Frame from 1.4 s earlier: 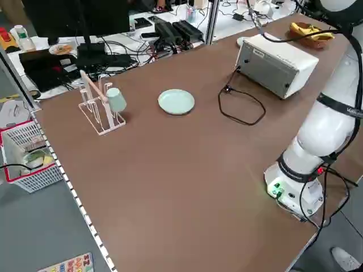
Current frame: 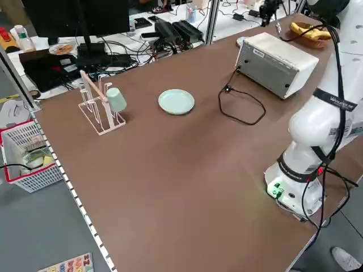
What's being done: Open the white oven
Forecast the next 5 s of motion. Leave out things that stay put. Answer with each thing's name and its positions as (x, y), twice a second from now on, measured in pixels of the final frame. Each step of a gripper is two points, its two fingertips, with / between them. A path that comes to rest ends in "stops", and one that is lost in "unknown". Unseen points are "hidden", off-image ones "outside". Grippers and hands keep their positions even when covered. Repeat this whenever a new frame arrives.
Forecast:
robot gripper: (263, 27)/(267, 24) (267, 37)/(273, 32) (271, 47)/(278, 40) (272, 50)/(280, 42) (272, 51)/(280, 43) (272, 51)/(280, 43) (272, 51)/(280, 43) (272, 51)/(280, 43) (271, 51)/(280, 43) (271, 50)/(279, 42) (252, 37)/(262, 30)

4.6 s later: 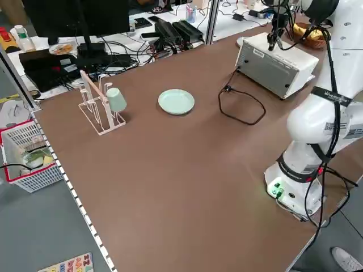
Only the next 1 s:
robot gripper: (271, 50)/(278, 42) (248, 34)/(258, 28) (225, 17)/(237, 13)

